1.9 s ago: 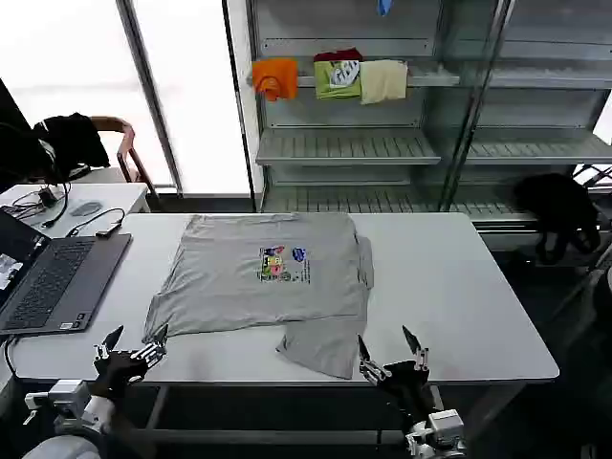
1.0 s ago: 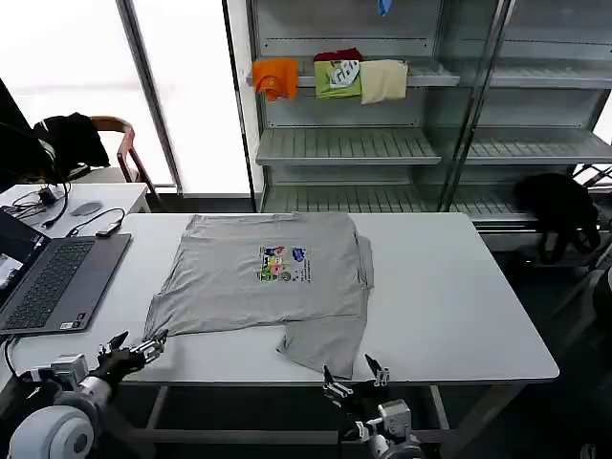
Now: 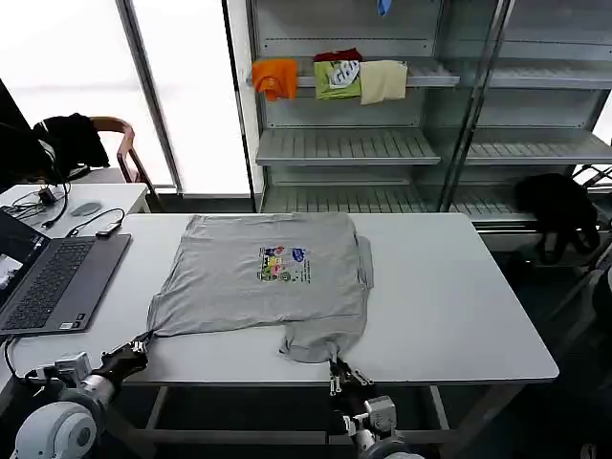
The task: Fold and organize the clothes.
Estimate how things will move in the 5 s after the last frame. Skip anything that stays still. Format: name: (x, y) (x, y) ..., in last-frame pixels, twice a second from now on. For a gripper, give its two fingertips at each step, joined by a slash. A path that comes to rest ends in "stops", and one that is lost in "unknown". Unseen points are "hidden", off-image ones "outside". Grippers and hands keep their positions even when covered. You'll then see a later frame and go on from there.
grey polo shirt: (270, 278) (270, 277) (270, 274) (270, 269) (269, 262) (269, 256) stops
robot's left gripper: (151, 332)/(152, 332) (151, 325)/(152, 324) (152, 305)/(152, 305) (156, 278)/(156, 278) (162, 253)/(162, 253) (170, 246)/(171, 246) (155, 254)/(184, 249) (149, 254)/(179, 251) (154, 276)/(183, 273) (156, 283)/(175, 281) (161, 286)/(169, 284)
robot's right gripper: (332, 362)/(332, 362) (336, 356)/(336, 356) (342, 326)/(342, 326) (334, 274)/(334, 274) (340, 233)/(340, 233) (339, 226)/(339, 226) (335, 245)/(361, 234) (349, 248)/(376, 238) (346, 270)/(374, 263) (347, 272)/(362, 269) (350, 276)/(362, 274)

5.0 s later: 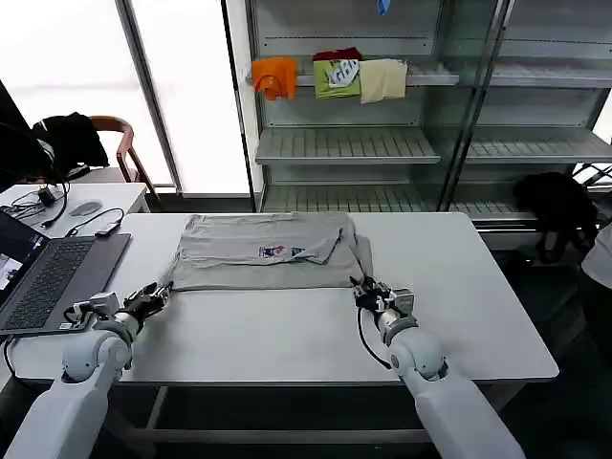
grey polo shirt: (269, 251) (268, 253) (270, 257) (272, 282) (274, 304) (275, 314) stops
robot's left gripper: (161, 286)/(169, 284) (165, 286)/(165, 286) (152, 280)/(152, 280) (146, 306)/(146, 305) (139, 344)/(139, 344) (114, 365)/(154, 356) (111, 357)/(153, 348) (126, 307)/(166, 302) (150, 267)/(183, 265) (161, 259)/(190, 257) (165, 262)/(193, 260)
robot's right gripper: (350, 276)/(362, 274) (355, 278)/(355, 278) (365, 283)/(365, 283) (370, 312)/(370, 312) (376, 341)/(376, 341) (370, 362)/(397, 350) (383, 361)/(415, 347) (394, 295)/(427, 283) (356, 240)/(384, 232) (333, 230)/(357, 222) (327, 237)/(351, 229)

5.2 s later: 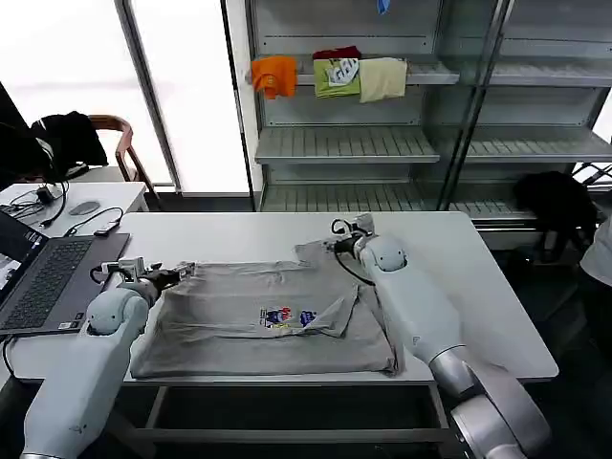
grey polo shirt: (275, 316) (273, 314) (271, 310) (269, 308) (267, 310) (266, 322) (266, 330) stops
robot's left gripper: (165, 263)/(193, 262) (180, 270)/(181, 270) (181, 267)/(181, 267) (177, 252)/(177, 252) (165, 262)/(165, 262) (168, 279)/(169, 279) (170, 295)/(170, 295) (166, 310)/(168, 310) (160, 308)/(165, 308) (145, 317)/(180, 319) (136, 315)/(172, 317)
robot's right gripper: (326, 241)/(350, 232) (333, 246)/(340, 244) (338, 241)/(338, 241) (332, 222)/(332, 222) (338, 239)/(338, 239) (345, 268)/(345, 268) (348, 289)/(348, 289) (350, 305)/(350, 305) (366, 308)/(366, 308) (356, 317)/(389, 309) (383, 309)/(419, 306)

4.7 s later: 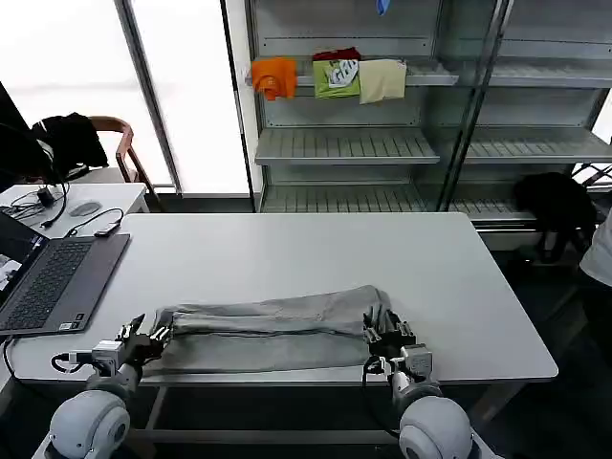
grey polo shirt: (270, 333) (270, 333) (270, 333) (274, 333) (278, 333) (239, 324) (188, 314) (200, 311) (224, 314) (230, 317) (230, 319)
robot's left gripper: (143, 317)/(178, 318) (132, 313)/(169, 314) (140, 319)/(175, 315) (160, 325)/(169, 323) (177, 331)/(177, 330) (170, 312)/(170, 312) (95, 280)/(95, 280) (128, 251)/(128, 251) (229, 271)/(230, 271) (251, 289)/(282, 297) (269, 292)/(299, 305)
robot's right gripper: (360, 313)/(394, 307) (401, 303)/(439, 302) (413, 286)/(452, 283) (424, 280)/(463, 276) (430, 279)/(470, 275) (443, 281)/(483, 279) (448, 278)/(488, 276) (446, 279)/(487, 277) (443, 280)/(483, 278) (440, 280)/(479, 277) (436, 280)/(476, 277)

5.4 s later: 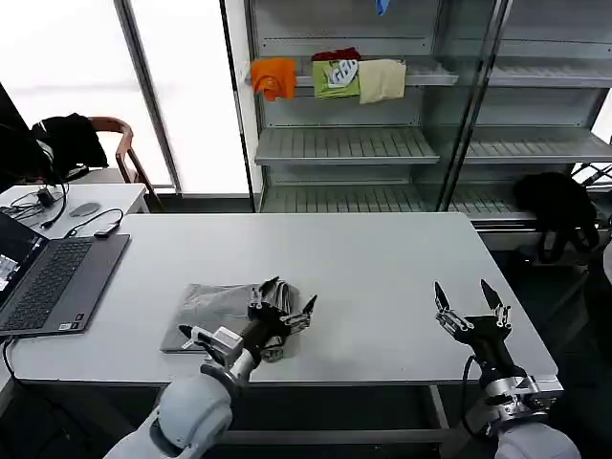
grey polo shirt: (230, 319) (230, 319) (230, 319) (230, 319) (232, 319) (233, 319) (231, 317) (173, 297) (143, 283) (184, 298) (210, 308)
robot's left gripper: (287, 282)/(320, 298) (187, 275)/(220, 282) (168, 288)/(200, 288) (170, 305)/(201, 302) (171, 313)/(200, 308) (196, 311)/(196, 311) (195, 305)/(195, 305) (152, 277)/(152, 277) (116, 230)/(116, 230) (225, 288)/(252, 305) (257, 274)/(287, 291)
robot's right gripper: (437, 280)/(477, 277) (439, 278)/(480, 276) (439, 281)/(480, 278) (438, 282)/(478, 279) (437, 283)/(477, 280) (438, 284)/(478, 280) (436, 283)/(476, 280) (434, 280)/(474, 277) (434, 279)/(474, 276) (433, 280)/(473, 277) (424, 280)/(462, 276)

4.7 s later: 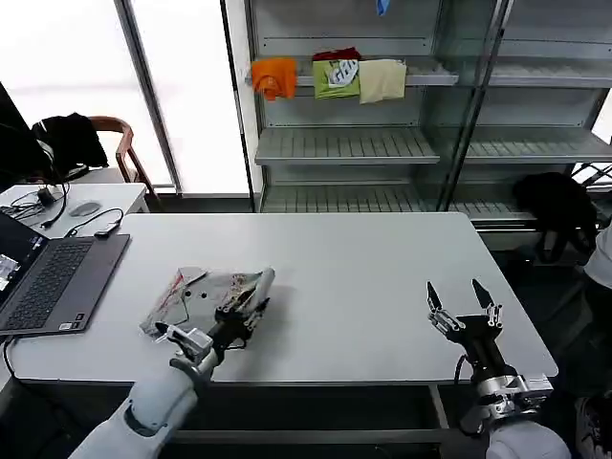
grey polo shirt: (207, 307) (212, 309) (212, 309) (212, 309) (212, 309) (221, 308) (251, 305) (292, 301) (309, 300) stops
robot's left gripper: (244, 290)/(271, 308) (254, 256)/(286, 273) (196, 252)/(234, 265) (177, 261)/(215, 271) (176, 265)/(214, 275) (177, 268)/(215, 277) (182, 268)/(219, 278) (187, 269)/(224, 280) (185, 270)/(222, 280) (187, 275)/(223, 285) (184, 287)/(220, 293)
robot's right gripper: (430, 280)/(470, 277) (413, 279)/(450, 275) (334, 277)/(367, 272) (266, 303)/(296, 296) (262, 310)/(267, 308) (266, 307)/(266, 307) (300, 298)/(300, 298) (339, 297)/(368, 292) (365, 295)/(395, 288) (391, 266)/(426, 257) (464, 277)/(508, 276)

